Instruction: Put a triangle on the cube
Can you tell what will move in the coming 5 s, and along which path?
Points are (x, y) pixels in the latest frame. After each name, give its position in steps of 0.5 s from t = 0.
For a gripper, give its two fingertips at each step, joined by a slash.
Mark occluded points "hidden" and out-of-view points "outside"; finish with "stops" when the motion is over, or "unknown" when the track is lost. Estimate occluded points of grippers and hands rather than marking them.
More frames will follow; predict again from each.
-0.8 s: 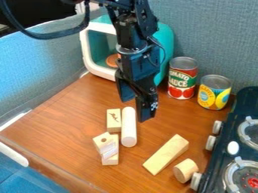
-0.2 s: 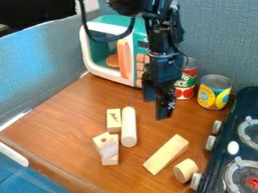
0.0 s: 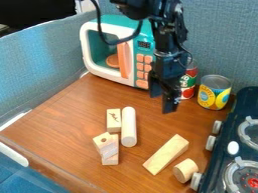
wooden triangular wedge: (167, 154) (167, 154) (167, 154) (167, 154) (166, 155) (164, 155) (146, 148) (124, 138) (102, 129) (99, 135) (100, 136)
black robot gripper: (156, 95)/(169, 112) (152, 107)/(173, 122) (150, 115)/(175, 128) (152, 127)/(176, 144) (153, 138)/(176, 156) (151, 144)/(175, 163) (135, 139)/(157, 156) (115, 132)/(135, 145) (96, 125)/(113, 134) (91, 131)/(108, 141) (91, 132)/(108, 141)

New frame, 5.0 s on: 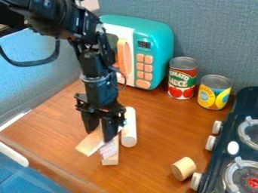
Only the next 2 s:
black robot gripper: (91, 132)/(108, 141) (91, 134)/(108, 142) (92, 135)/(109, 143) (90, 134)/(114, 144) (103, 92)/(127, 110)

